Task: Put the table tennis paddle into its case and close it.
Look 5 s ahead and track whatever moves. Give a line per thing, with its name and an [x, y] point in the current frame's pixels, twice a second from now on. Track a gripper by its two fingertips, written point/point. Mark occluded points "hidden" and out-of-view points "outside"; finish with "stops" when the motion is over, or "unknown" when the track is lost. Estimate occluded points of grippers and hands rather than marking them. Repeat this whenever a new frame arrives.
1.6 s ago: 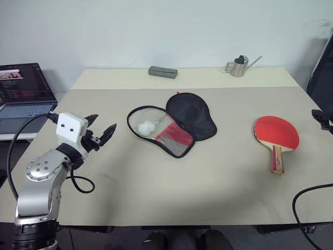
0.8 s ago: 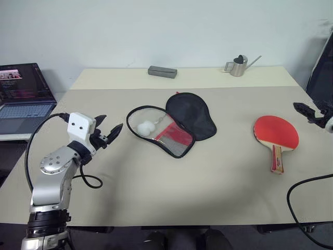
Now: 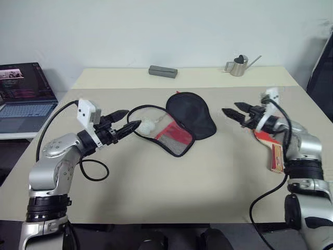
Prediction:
red and black paddle case: [174, 124] [173, 124] [172, 123] [169, 122] [170, 126] [170, 131] [171, 134] stops
left gripper: [129, 111]/[142, 121] [135, 113]/[146, 124] [140, 115]/[150, 127] [139, 120]/[148, 132] [140, 126]/[149, 138] [143, 129]/[152, 142] [146, 132]/[154, 145] [148, 133]/[156, 147] [149, 134]/[157, 148] [158, 134]/[165, 149] [178, 130]/[182, 148]
right gripper: [222, 109]/[234, 103] [211, 118]/[223, 111] [200, 127]/[212, 120] [206, 123]/[208, 120] [205, 131]/[208, 128] [205, 140]/[207, 137] [206, 146]/[208, 143] [210, 145]/[213, 141] [210, 140]/[216, 134] [225, 129]/[240, 117] [251, 140]/[267, 131]

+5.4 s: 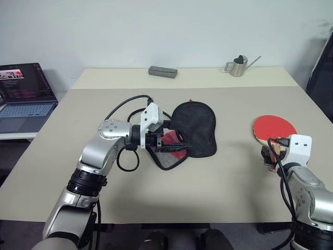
red table tennis paddle: [275, 137] [272, 136] [268, 133] [246, 128] [220, 122] [194, 116] [191, 119] [190, 121] stops
left gripper: [188, 127]/[191, 146] [188, 128]/[192, 148] [187, 128]/[190, 148] [175, 124]/[180, 142] [161, 119]/[168, 136] [147, 115]/[157, 130] [148, 115]/[157, 130] [147, 116]/[156, 131] [147, 117]/[156, 132] [137, 118]/[147, 132] [118, 132]/[130, 142]
right gripper: [262, 147]/[281, 144] [260, 147]/[277, 145] [267, 151]/[275, 149] [247, 146]/[255, 144] [222, 141]/[230, 138] [198, 135]/[206, 133] [196, 139]/[203, 136] [193, 140]/[203, 137] [190, 141]/[204, 137] [193, 124]/[210, 117] [201, 124]/[216, 115]

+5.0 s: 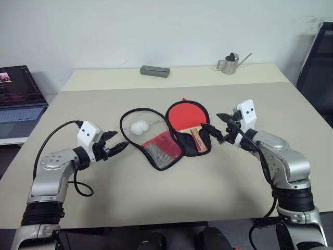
red and black paddle case: [172, 134] [172, 134] [179, 129] [191, 123] [193, 125] [191, 125] [189, 125] [188, 126] [187, 126] [186, 125] [188, 129]
white plush zipper charm: [140, 128] [141, 127] [145, 128] [150, 130] hidden hidden [146, 129] stops
left gripper: [118, 132]/[130, 142] [116, 134]/[129, 142] [144, 120]/[156, 129] [178, 104]/[188, 114] [187, 110]/[195, 121] [167, 113]/[174, 126] [149, 115]/[156, 128] [148, 114]/[156, 127] [147, 113]/[155, 126] [143, 122]/[151, 136] [146, 140]/[150, 156]
right gripper: [201, 124]/[216, 115] [202, 130]/[216, 117] [201, 137]/[215, 123] [207, 137]/[221, 124] [211, 134]/[225, 124] [204, 130]/[218, 124] [197, 127]/[211, 123] [196, 129]/[206, 126] [195, 131]/[201, 129] [195, 131]/[199, 129] [196, 135]/[199, 133]

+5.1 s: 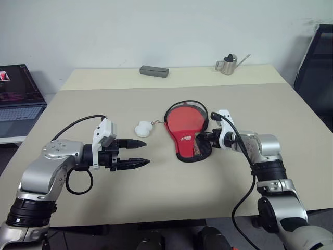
red table tennis paddle: [187, 127] [189, 141] [192, 155] [189, 158] [191, 162] stops
red and black paddle case: [188, 130] [190, 146] [193, 161] [190, 164] [192, 169] stops
white plush zipper charm: [144, 129] [146, 128] [149, 127] [149, 127] [152, 128] stops
left gripper: [147, 144]/[150, 161] [152, 151]/[154, 169] [157, 159]/[158, 180] [160, 161]/[160, 181] [161, 163]/[160, 184] [160, 162]/[159, 183] [161, 161]/[160, 182] [158, 155]/[159, 174] [145, 138]/[152, 153] [136, 122]/[147, 133] [142, 117]/[153, 126]
right gripper: [197, 136]/[199, 134] [199, 152]/[202, 150] [202, 168]/[204, 166] [198, 174]/[200, 171] [200, 177]/[202, 174] [202, 176]/[206, 173] [205, 169]/[217, 165] [205, 156]/[220, 146] [195, 150]/[205, 132] [182, 161]/[189, 141] [182, 167]/[189, 148]

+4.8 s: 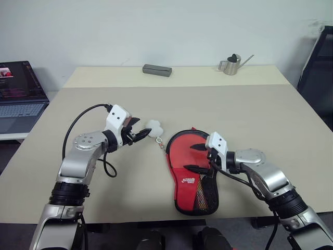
white plush zipper charm: [154, 129] [154, 129] [154, 129] [155, 131] [156, 133] [158, 134] [161, 130] [165, 126] [167, 126] [171, 126] [174, 125]
left gripper: [140, 119]/[152, 129] [144, 113]/[156, 121] [155, 120]/[165, 126] [156, 123]/[164, 128] [157, 126]/[163, 130] [159, 128]/[165, 131] [162, 123]/[168, 127] [166, 119]/[172, 123] [169, 119]/[174, 123] [173, 120]/[178, 124] [177, 119]/[181, 123]
right gripper: [183, 166]/[190, 147] [181, 168]/[188, 149] [179, 167]/[186, 148] [178, 166]/[186, 148] [178, 165]/[187, 148] [177, 164]/[186, 146] [175, 161]/[185, 144] [173, 159]/[184, 143] [172, 158]/[183, 142] [173, 159]/[184, 143] [174, 161]/[186, 145]

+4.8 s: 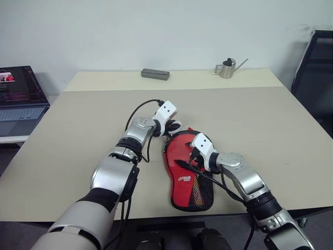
white plush zipper charm: [173, 128] [175, 121] hidden hidden hidden hidden hidden [191, 127] [193, 127] [197, 127] [197, 127]
left gripper: [176, 121]/[181, 126] [178, 116]/[181, 120] [180, 114]/[183, 117] [182, 113]/[185, 116] [187, 113]/[190, 116] [194, 120]/[198, 125] [191, 119]/[198, 125] [169, 102]/[184, 112] [150, 102]/[164, 114] [152, 121]/[165, 138] [176, 132]/[187, 150]
right gripper: [174, 160]/[185, 144] [174, 163]/[186, 146] [174, 165]/[188, 148] [175, 166]/[189, 151] [175, 169]/[190, 154] [175, 170]/[190, 156] [173, 170]/[188, 156] [171, 169]/[184, 153] [175, 169]/[186, 152] [187, 168]/[197, 152] [208, 160]/[216, 145]

